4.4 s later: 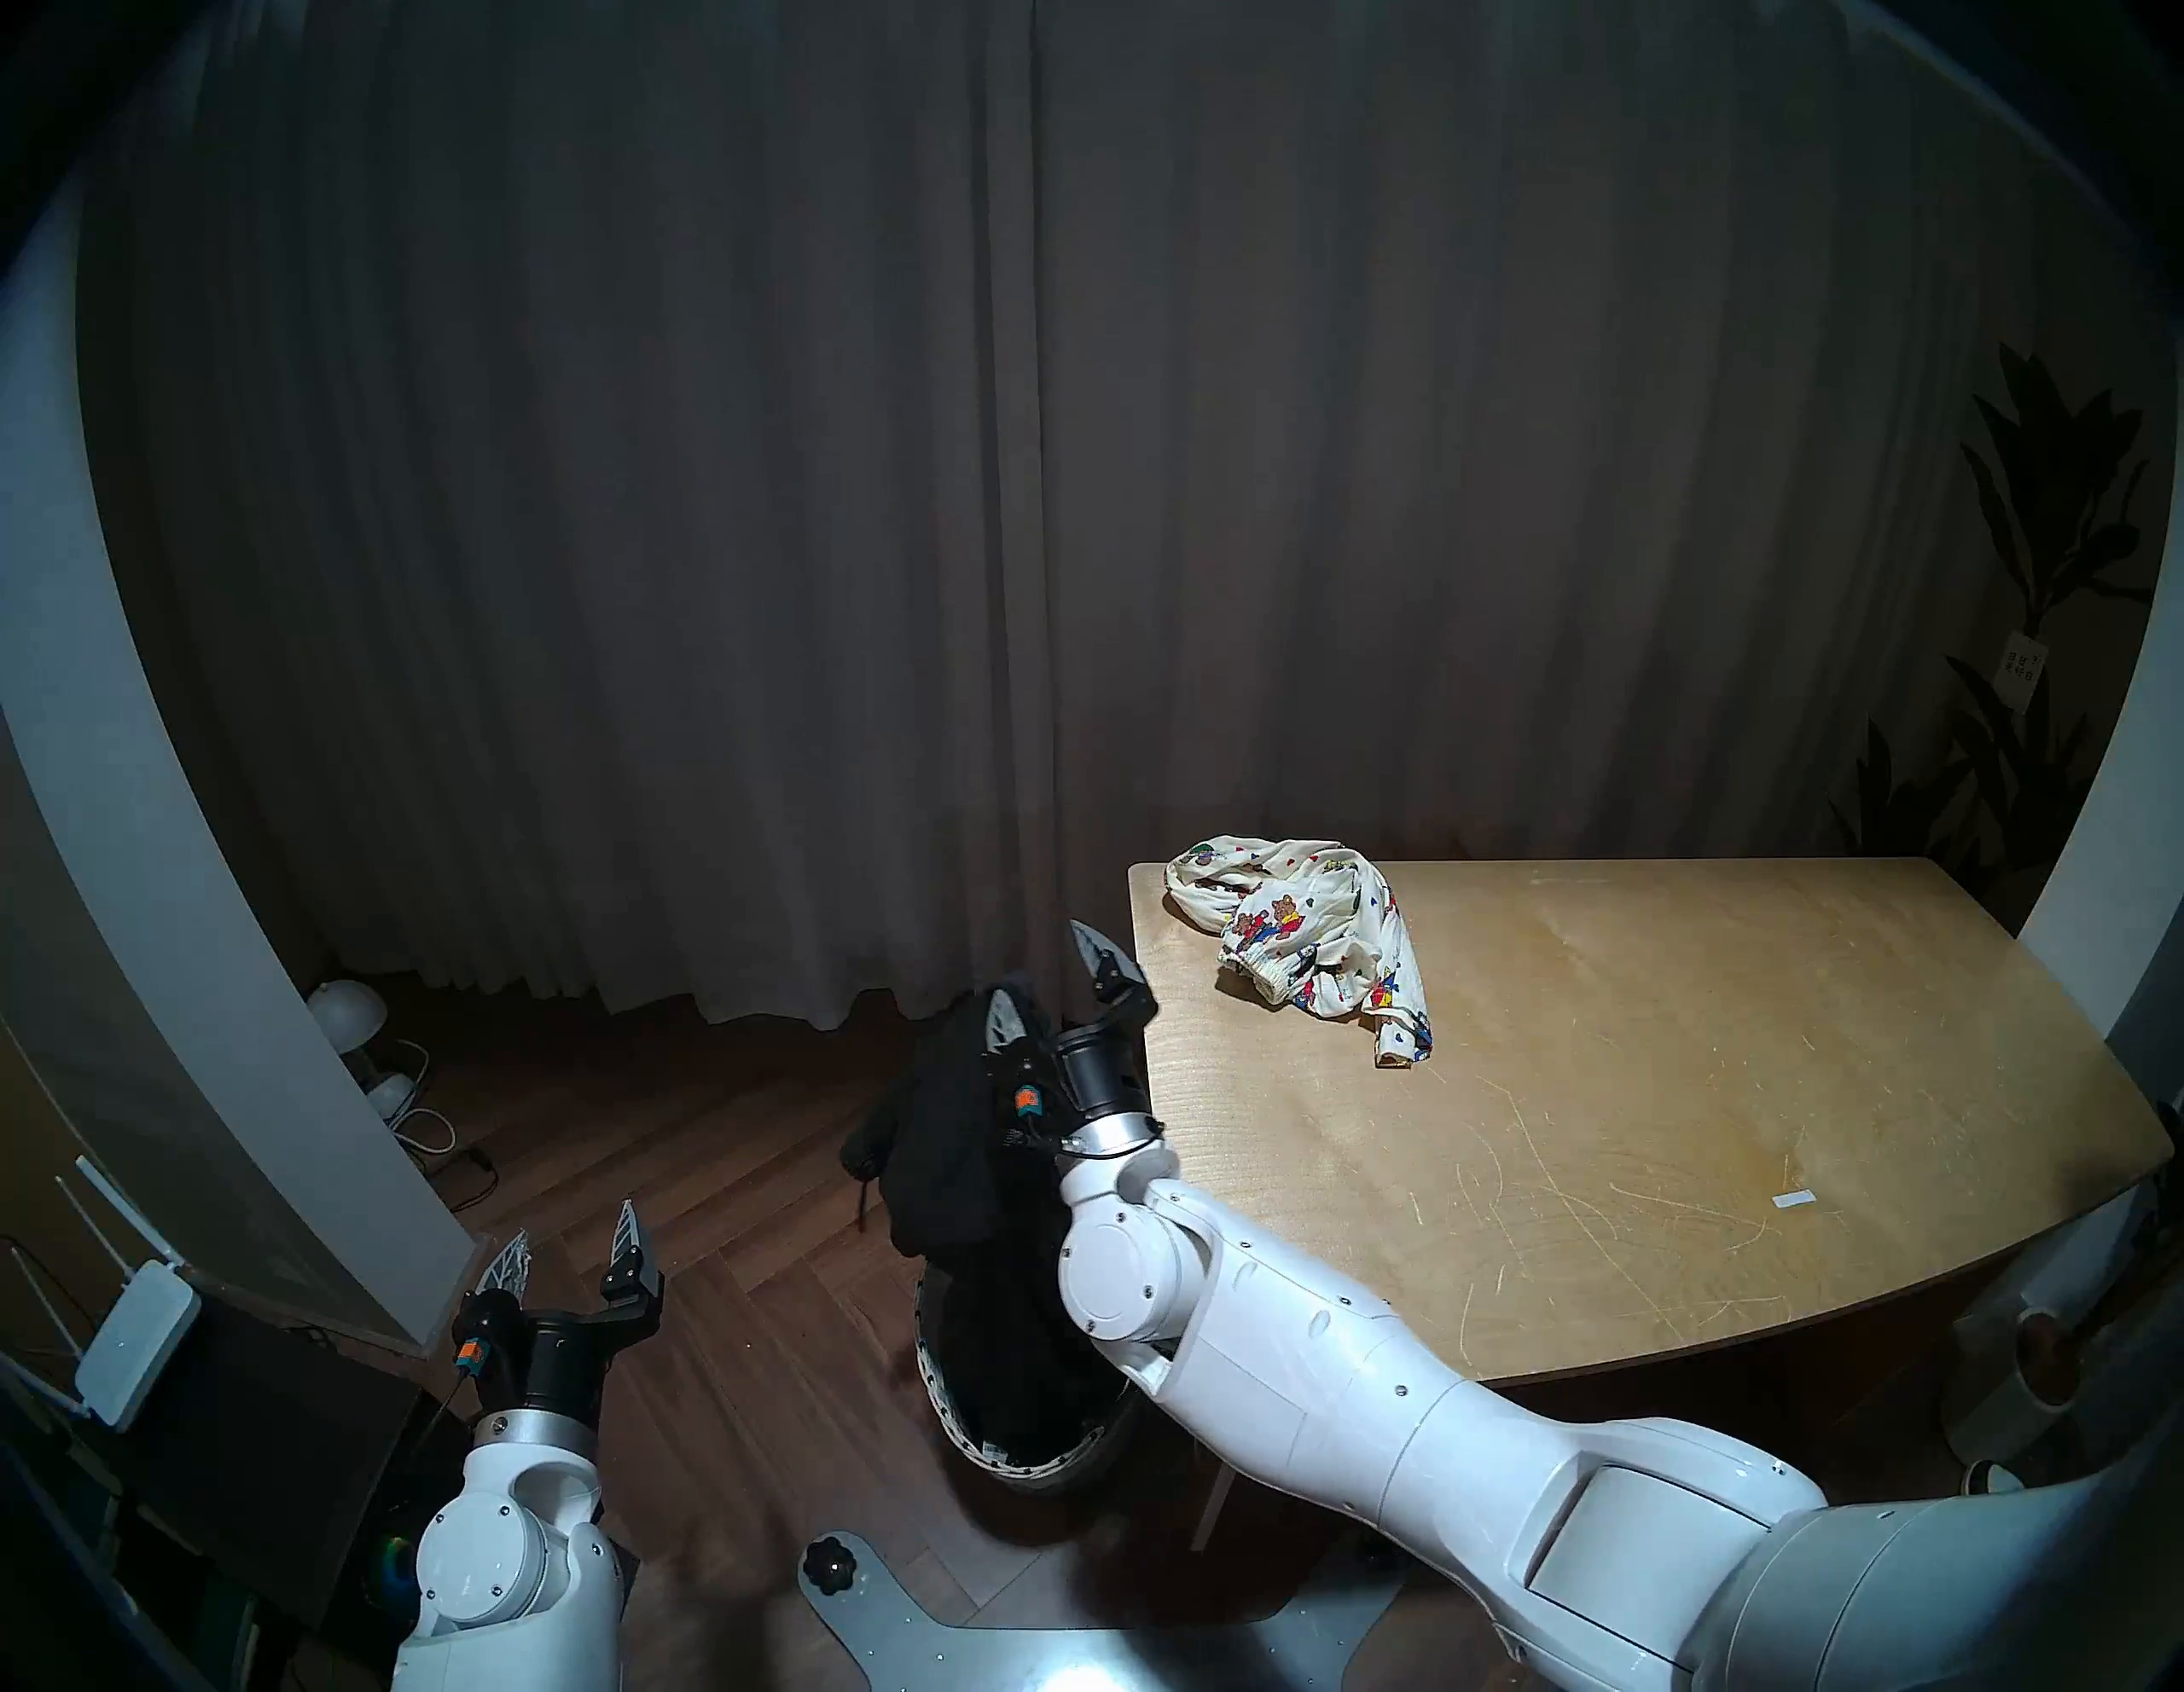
dark grey garment: (993, 1201) (1048, 1354) stops
robot's left gripper: (531, 1235)/(626, 1208) (537, 1237)/(631, 1209) (519, 1241)/(612, 1211) (547, 1197)/(641, 1172) (727, 1021)/(823, 1020) (988, 936)/(1086, 959) (1054, 880)/(1152, 906) (1040, 870)/(1132, 890) (1095, 881)/(1183, 904) (1162, 894)/(1248, 920) (1199, 883)/(1284, 911)
robot's right gripper: (1058, 930)/(1003, 977) (1162, 902)/(1089, 958) (1146, 823)/(1061, 878) (1374, 611)/(1264, 641) (1686, 696)/(1577, 705) (1853, 883)/(1754, 886) (1842, 952)/(1745, 957) (1789, 994)/(1693, 1000) (1672, 1036)/(1579, 1045) (1612, 1036)/(1519, 1045) (1619, 1026)/(1524, 1034)

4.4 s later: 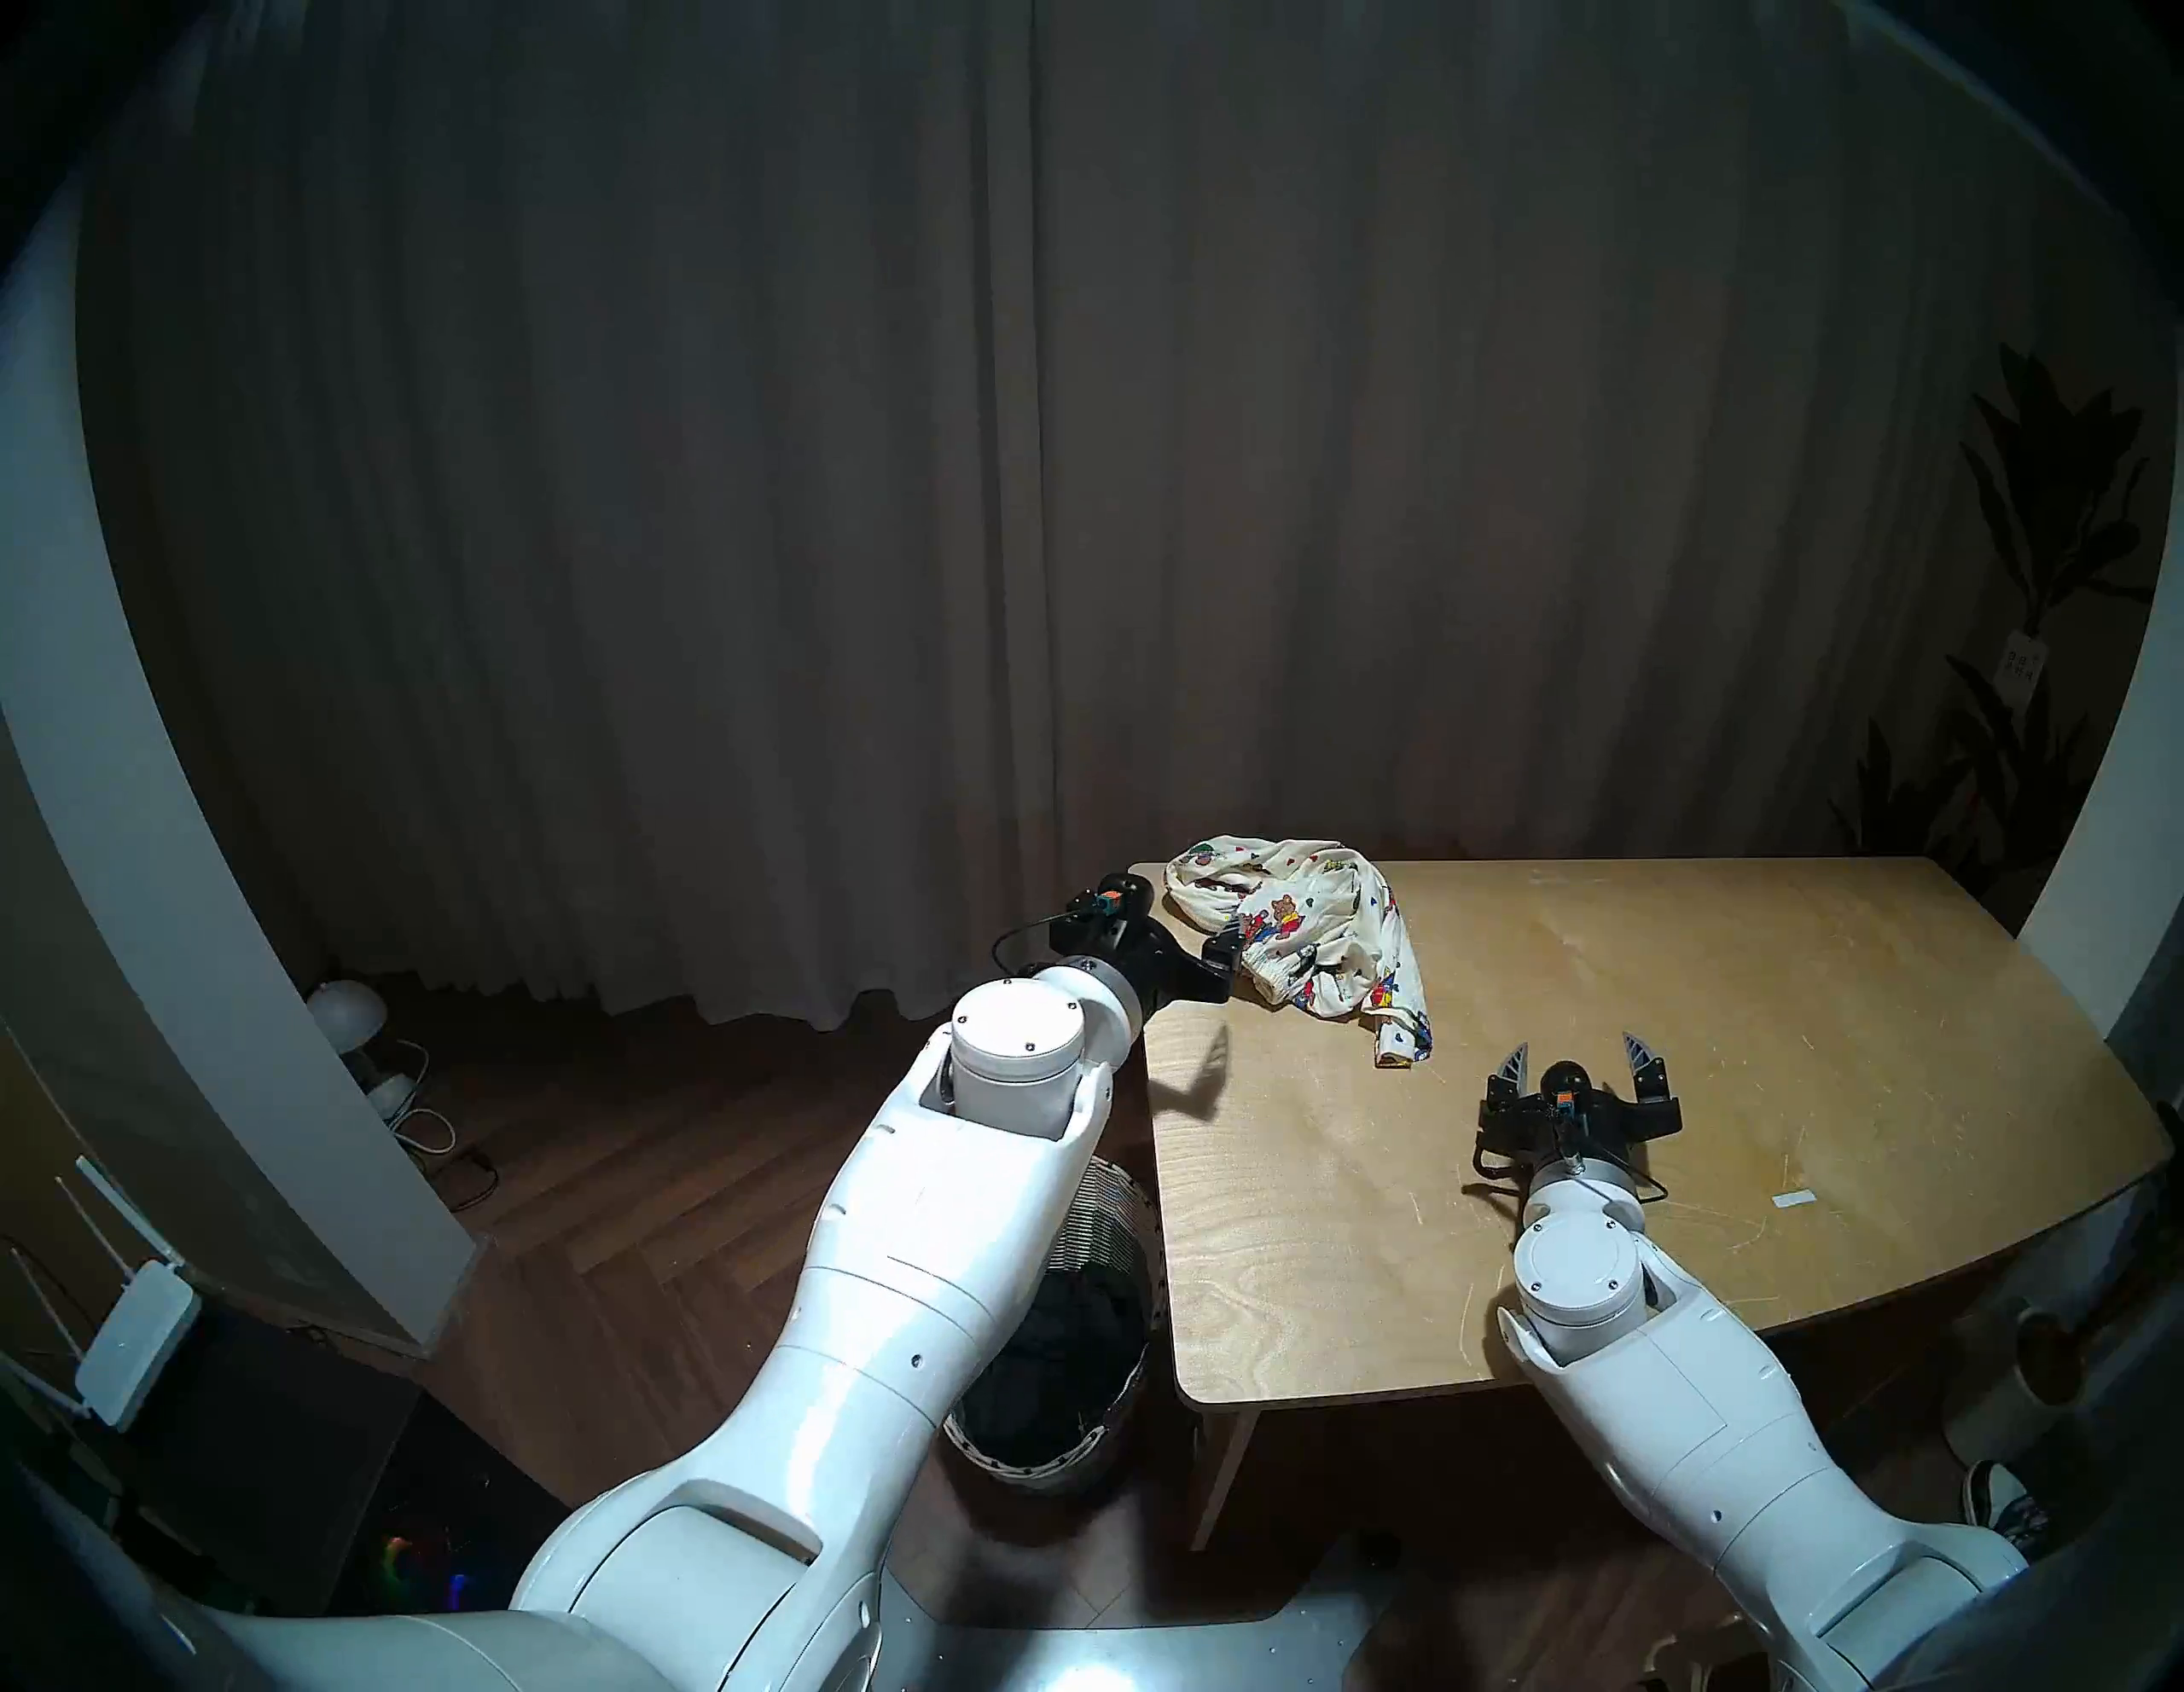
robot's left gripper: (1148, 893)/(1234, 918) (1194, 886)/(1279, 914) (1221, 862)/(1305, 893) (1211, 868)/(1292, 900) (1208, 913)/(1286, 945) (1208, 933)/(1283, 964) (1204, 956)/(1264, 979) (1222, 936)/(1286, 957) (1234, 932)/(1297, 951) (1257, 949)/(1260, 950) (1211, 910)/(1213, 910)
robot's right gripper: (1620, 1035)/(1527, 1044) (1613, 1032)/(1518, 1041) (1652, 1003)/(1555, 1009) (1762, 900)/(1657, 894) (1795, 858)/(1689, 844) (1782, 872)/(1678, 857) (1772, 923)/(1670, 908) (1765, 969)/(1665, 954) (1768, 1004)/(1669, 988) (1778, 1029)/(1680, 1013) (1793, 1017)/(1696, 1000)

